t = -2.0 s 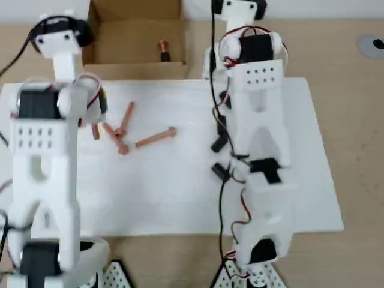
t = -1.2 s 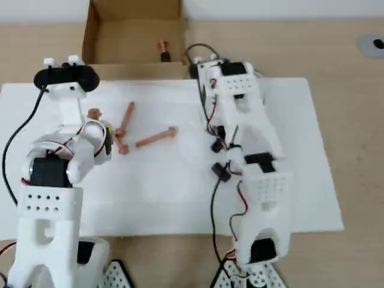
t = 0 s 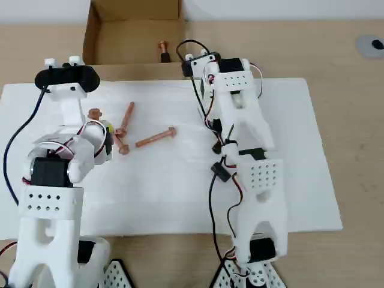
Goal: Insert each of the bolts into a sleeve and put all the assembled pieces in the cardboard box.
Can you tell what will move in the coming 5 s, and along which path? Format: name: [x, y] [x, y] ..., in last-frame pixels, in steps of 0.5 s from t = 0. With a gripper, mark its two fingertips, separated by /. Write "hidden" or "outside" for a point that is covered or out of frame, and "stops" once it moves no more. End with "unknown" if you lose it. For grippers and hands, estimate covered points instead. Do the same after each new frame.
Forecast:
copper bolt: [157, 137] [157, 137] [157, 137] [157, 137] [157, 137] [155, 135] [150, 130] [145, 125] stops
black sleeve: [218, 128] [218, 127] [218, 127] [219, 127] [215, 117] [213, 115] [214, 123] [215, 130] stops
black sleeve: [220, 143] [220, 143] [220, 143] [220, 143] [212, 134] [210, 133] [215, 143] [220, 153] stops
black sleeve: [221, 172] [221, 172] [221, 172] [221, 172] [216, 165] [211, 161] [208, 160] [204, 160] stops
right gripper: [208, 127]/[229, 122] [206, 125]/[227, 119] [206, 130]/[227, 122] [210, 127]/[227, 121] [208, 119]/[225, 112] [207, 116]/[225, 108] [207, 120]/[225, 112] [208, 125]/[226, 116] [206, 132]/[224, 122] [210, 124]/[226, 114] [220, 96]/[237, 88]

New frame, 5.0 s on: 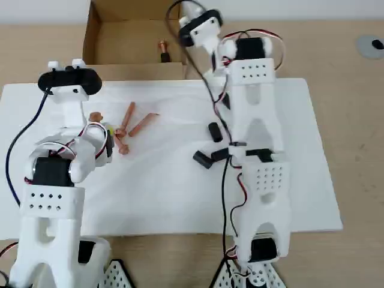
copper bolt: [98, 134] [104, 137] [109, 139] [109, 139] [109, 139] [105, 136] [97, 128] [89, 128] [72, 117] [76, 107] [101, 120]
black sleeve: [227, 100] [229, 102] [229, 102] hidden hidden [229, 102] hidden hidden hidden [135, 161] [136, 172]
left gripper: [94, 130]/[102, 130] [100, 133]/[109, 133] [104, 134]/[113, 134] [104, 134]/[113, 134] [104, 134]/[113, 134] [101, 131]/[110, 130] [92, 123]/[102, 121] [83, 121]/[94, 118] [62, 111]/[74, 105] [64, 103]/[75, 97] [90, 115]/[102, 110]
right gripper: [220, 96]/[237, 88] [224, 107]/[241, 99] [223, 106]/[238, 98] [222, 107]/[236, 100] [222, 107]/[235, 100] [222, 99]/[234, 93] [214, 87]/[227, 83] [194, 90]/[207, 85] [167, 118]/[179, 111] [139, 154]/[150, 144] [129, 177]/[140, 165]

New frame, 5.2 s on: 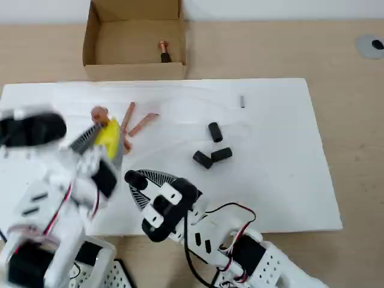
copper bolt: [112, 130] [110, 157] [119, 149] [121, 148] [123, 148] [129, 150] [135, 156] [149, 155] [195, 113] [178, 23] hidden
black sleeve: [136, 179] [141, 174] [141, 173] [140, 170] [140, 170] [142, 170] [143, 169] [153, 159] [196, 116] hidden hidden
left gripper: [101, 124]/[114, 118] [100, 151]/[113, 146] [107, 143]/[122, 137] [109, 141]/[124, 136] [111, 141]/[125, 137] [117, 143]/[131, 139] [120, 148]/[138, 147] [124, 153]/[143, 155] [120, 138]/[144, 142] [95, 114]/[113, 110] [97, 124]/[119, 118]
right gripper: [130, 184]/[140, 171] [134, 178]/[145, 165] [134, 177]/[145, 163] [132, 175]/[144, 160] [132, 175]/[144, 160] [135, 176]/[145, 160] [136, 177]/[146, 159] [147, 166]/[157, 147] [185, 110]/[204, 102] [170, 24]/[185, 18] [161, 35]/[174, 31]

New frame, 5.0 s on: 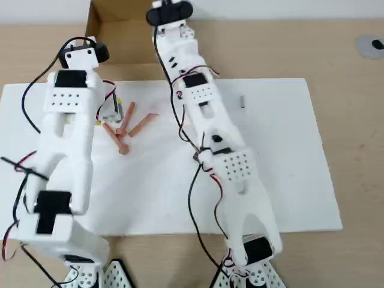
copper bolt: [144, 124] [144, 124] [144, 124] [144, 124] [144, 124] [144, 124] [144, 124] [144, 124] [144, 98] [124, 115] hidden
left gripper: [97, 124]/[119, 118] [106, 123]/[128, 119] [116, 121]/[136, 121] [122, 120]/[141, 122] [128, 119]/[145, 124] [133, 119]/[148, 125] [138, 121]/[149, 126] [140, 121]/[149, 126] [140, 94]/[149, 97] [119, 112]/[128, 114] [101, 152]/[109, 153]
right gripper: [161, 35]/[174, 31] [161, 40]/[176, 36] [161, 45]/[177, 40] [165, 43]/[183, 38] [169, 40]/[190, 34] [176, 37]/[198, 31] [184, 34]/[206, 29] [188, 32]/[209, 28] [205, 26]/[227, 23] [216, 48]/[237, 47] [217, 49]/[238, 48]

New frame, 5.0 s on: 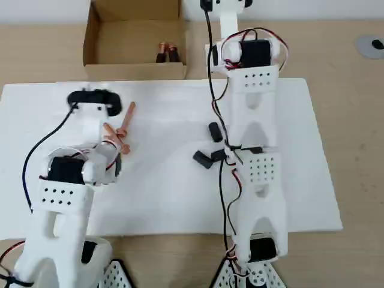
copper bolt: hidden [102, 154] [104, 161] [103, 162] [103, 162] [103, 162] [103, 162] [103, 163] [103, 163] stops
black sleeve: [215, 132] [215, 132] hidden [215, 130] [213, 126] [213, 124] [212, 124] [211, 124] [210, 125] [210, 118] hidden
left gripper: [101, 152]/[109, 153] [98, 153]/[106, 153] [99, 160]/[108, 159] [98, 161]/[107, 159] [98, 161]/[107, 159] [98, 161]/[107, 159] [98, 161]/[108, 159] [98, 162]/[108, 160] [98, 162]/[108, 160] [98, 162]/[108, 160] [97, 165]/[106, 163]
right gripper: [217, 49]/[238, 48] [215, 89]/[236, 86] [207, 133]/[228, 128] [205, 134]/[225, 127] [204, 130]/[223, 121] [205, 129]/[222, 117] [205, 129]/[221, 118] [205, 129]/[218, 119] [204, 129]/[216, 120] [204, 122]/[216, 113] [217, 91]/[229, 82]

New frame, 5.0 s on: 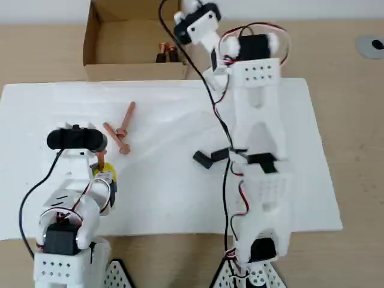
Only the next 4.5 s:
copper bolt: [101, 166] [76, 144] [51, 123] [99, 120] [121, 125] [128, 127] [132, 128] [137, 130] [138, 131] [143, 133]
black sleeve: hidden hidden [205, 116] [164, 138] [152, 147] [150, 149] stops
left gripper: [97, 165]/[106, 163] [70, 146]/[82, 139] [43, 126]/[59, 115] [90, 119]/[107, 113] [111, 121]/[126, 117] [118, 122]/[133, 119] [123, 122]/[137, 120] [128, 124]/[142, 123] [129, 125]/[143, 124] [133, 127]/[147, 127]
right gripper: [217, 91]/[229, 82] [208, 105]/[221, 95] [199, 120]/[213, 108] [158, 144]/[170, 132] [146, 154]/[158, 140] [144, 156]/[156, 142] [144, 156]/[157, 142] stops

